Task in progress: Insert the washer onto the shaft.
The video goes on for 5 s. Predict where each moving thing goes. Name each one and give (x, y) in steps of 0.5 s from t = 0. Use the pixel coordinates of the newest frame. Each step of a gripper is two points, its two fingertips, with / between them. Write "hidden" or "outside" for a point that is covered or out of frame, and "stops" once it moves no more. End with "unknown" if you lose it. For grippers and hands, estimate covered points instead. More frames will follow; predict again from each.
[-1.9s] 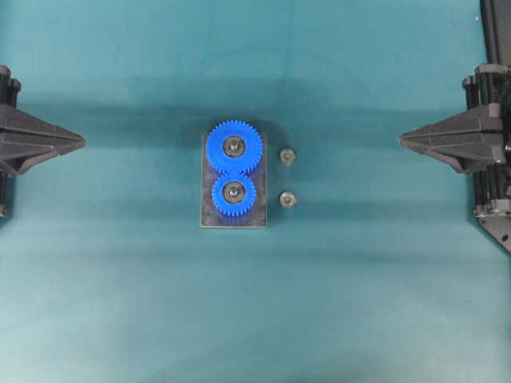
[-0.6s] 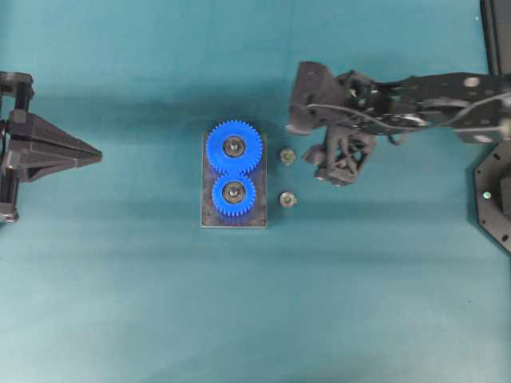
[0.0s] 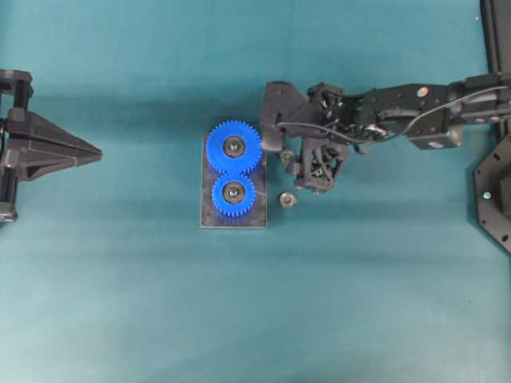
small metal washer: (287, 156) (287, 156) (287, 156) hidden hidden hidden hidden hidden hidden hidden (234, 146)
robot's left gripper: (80, 150)/(80, 153) (80, 150)/(80, 153) (80, 150)/(80, 153) (80, 150)/(80, 153) (80, 150)/(80, 153) (71, 147)/(70, 150) (69, 147)/(69, 150) (69, 148)/(69, 151) stops
robot's right gripper: (285, 171)/(291, 135) (283, 173)/(287, 142) (287, 168)/(289, 153) (286, 160)/(289, 144) (242, 155)/(244, 138) (228, 154)/(230, 137) (227, 154)/(228, 137) (229, 153)/(230, 135) (228, 152)/(230, 135) (228, 162)/(232, 119) (292, 180)/(296, 138)

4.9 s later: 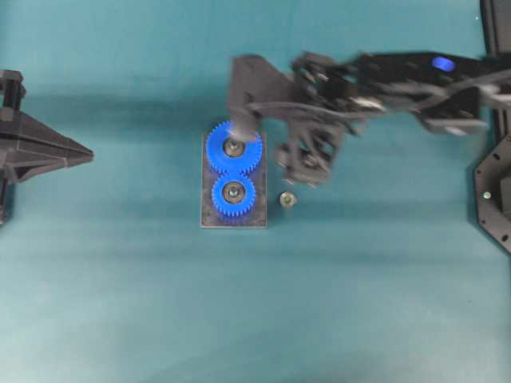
small metal washer: (287, 199) (287, 199) (287, 199) (287, 199) (287, 199) (287, 199) hidden hidden hidden hidden (232, 192)
robot's right gripper: (280, 165)/(284, 122) (288, 222)/(291, 183) (286, 217)/(290, 181) (285, 215)/(290, 179) (287, 217)/(290, 188) (286, 215)/(290, 192) (289, 208)/(293, 192) (265, 202)/(268, 184) (236, 194)/(238, 176) (232, 200)/(234, 182) (232, 201)/(234, 182)

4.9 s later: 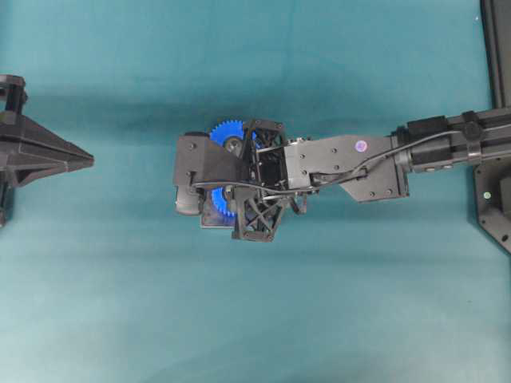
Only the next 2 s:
robot's right gripper: (231, 201)/(233, 182) (228, 202)/(230, 183) (234, 202)/(235, 183) (232, 201)/(234, 183) (224, 211)/(228, 171)

